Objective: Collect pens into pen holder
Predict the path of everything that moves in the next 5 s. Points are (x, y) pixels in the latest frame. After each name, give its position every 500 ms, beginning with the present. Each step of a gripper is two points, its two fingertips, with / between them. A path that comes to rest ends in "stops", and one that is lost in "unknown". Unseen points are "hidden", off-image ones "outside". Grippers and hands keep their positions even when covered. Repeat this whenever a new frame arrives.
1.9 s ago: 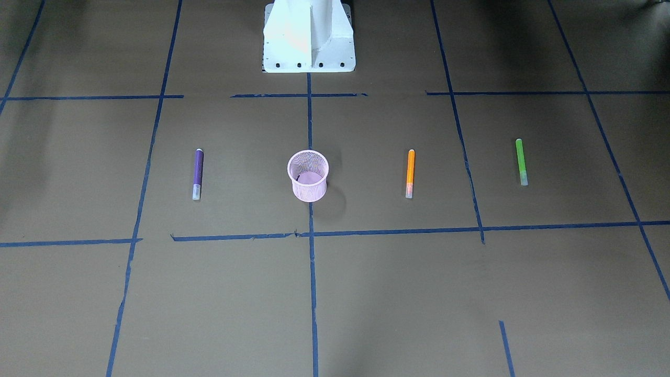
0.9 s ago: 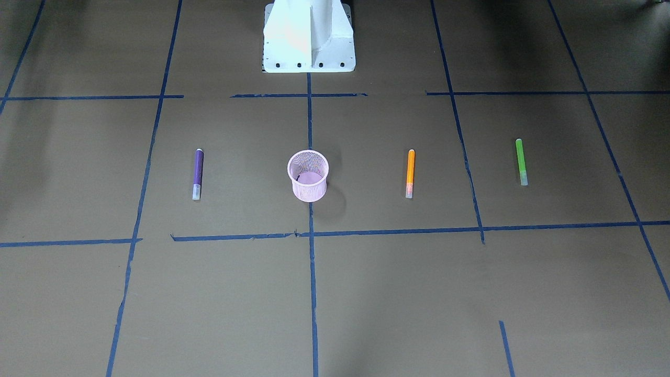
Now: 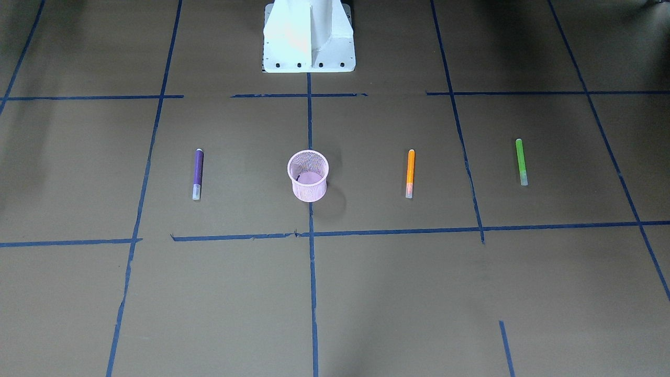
green pen: (521, 161) (521, 161) (521, 161) (521, 161) (521, 161) (521, 161) (521, 161) (521, 161) (521, 161) (519, 161) (503, 160)
robot's left gripper: outside outside/(646, 99) (615, 142)/(578, 133) (581, 157)/(545, 152) (559, 165)/(523, 162) (546, 170)/(514, 167) (538, 173)/(515, 170) (533, 173)/(515, 170) (528, 172)/(521, 171) (525, 171)/(519, 170) (507, 166)/(501, 165)

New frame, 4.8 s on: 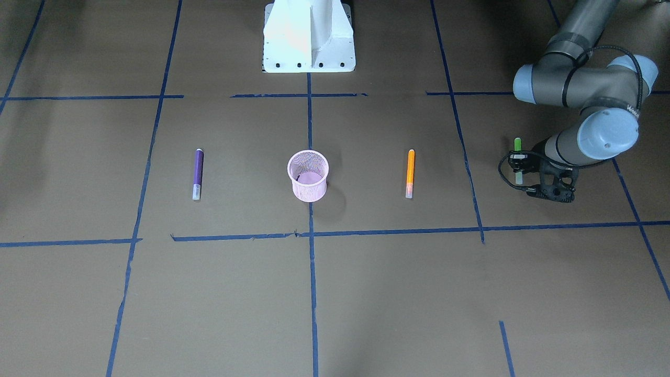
green pen: (518, 161) (474, 156) (431, 152) (361, 151) (315, 155) (303, 161) (307, 167) (312, 172) stops
robot's left gripper: (517, 168)/(511, 167) (479, 164)/(472, 162) (415, 157)/(408, 154) (347, 156)/(340, 152) (308, 167)/(302, 164) (299, 169)/(293, 165) (306, 169)/(291, 160) (318, 172)/(296, 159) (371, 193)/(347, 184) (437, 194)/(412, 186) (454, 189)/(427, 181)

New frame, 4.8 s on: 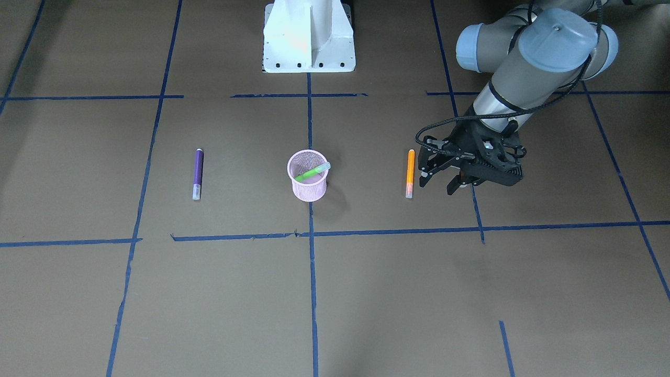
robot's left gripper: (451, 191)/(424, 183) (457, 186)/(429, 178) (457, 185)/(428, 176) (459, 184)/(427, 174) (460, 184)/(428, 174) (461, 182)/(429, 173) (463, 180)/(431, 170) (464, 179)/(432, 169) stops
robot's right gripper: outside outside outside outside outside outside outside outside outside outside (38, 194)/(30, 199)

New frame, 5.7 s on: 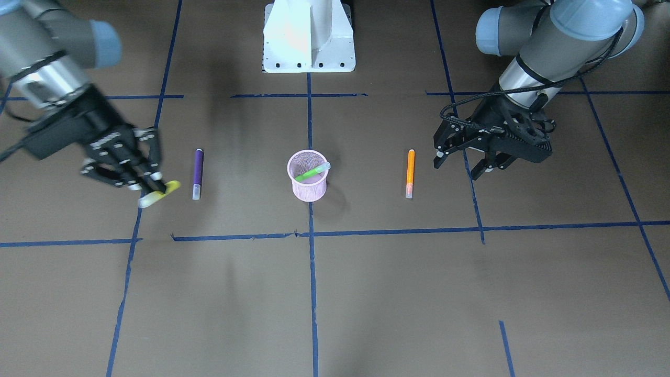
yellow pen: (159, 194) (235, 171) (290, 156) (294, 163) (300, 170) (306, 172) (313, 174) stops
robot's left gripper: (471, 177)/(436, 165) (473, 177)/(436, 165) (472, 177)/(435, 164) (473, 177)/(435, 165) (472, 177)/(435, 165) (472, 177)/(435, 165) (473, 177)/(434, 164) (477, 178)/(435, 166) (468, 186)/(428, 179) (442, 190)/(406, 184) (427, 185)/(394, 179)
robot's right gripper: (192, 186)/(184, 190) (286, 152)/(279, 156) (298, 155)/(291, 158) (298, 165)/(291, 167) (304, 170)/(297, 172) (309, 168)/(294, 171) (318, 153)/(289, 163) (301, 163)/(273, 173) (271, 175)/(239, 187) (236, 177)/(202, 186) (216, 177)/(182, 184)

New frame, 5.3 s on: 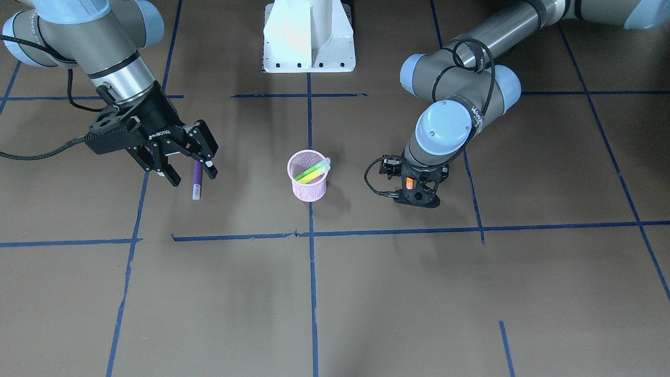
orange pen: (410, 174) (410, 174) (410, 174) (410, 174) (410, 174) (410, 173) (403, 168) (371, 159) (340, 150) (327, 154) (313, 158)
robot's left gripper: (422, 181)/(391, 176) (423, 181)/(396, 177) (419, 179)/(398, 176) (416, 179)/(403, 177) (416, 179)/(406, 177) (414, 178)/(407, 177) (403, 174)/(396, 173) (379, 165)/(371, 162) (330, 158)/(323, 154) (303, 161)/(296, 157) (294, 166)/(287, 162)
robot's right gripper: (215, 177)/(181, 184) (215, 177)/(181, 185) (215, 177)/(181, 185) (214, 178)/(180, 185) (213, 179)/(178, 186) (212, 178)/(177, 186) (209, 179)/(174, 186) (206, 179)/(170, 186) (203, 178)/(167, 186) (202, 178)/(165, 186) (202, 177)/(160, 185)

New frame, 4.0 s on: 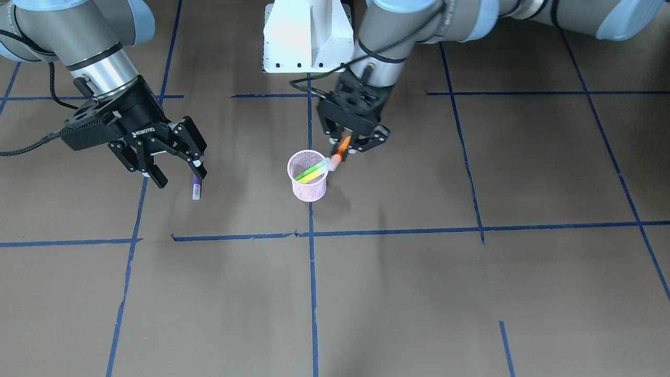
orange pen: (341, 150) (328, 154) (314, 158) (301, 162) (302, 169) stops
robot's left gripper: (334, 158)/(327, 154) (303, 160)/(297, 157) (294, 166)/(287, 162) (299, 166)/(293, 162) (310, 170)/(289, 157) (322, 174)/(295, 158) (380, 187)/(350, 173) (437, 189)/(401, 174) (456, 185)/(416, 168) stops
robot's right gripper: (204, 178)/(167, 186) (202, 178)/(165, 186) (202, 177)/(161, 185) (202, 177)/(160, 186) (202, 177)/(160, 186) (200, 178)/(160, 184) (206, 170)/(168, 171) (213, 163)/(178, 164) (213, 175)/(183, 175) (213, 179)/(189, 179) (207, 178)/(199, 178)

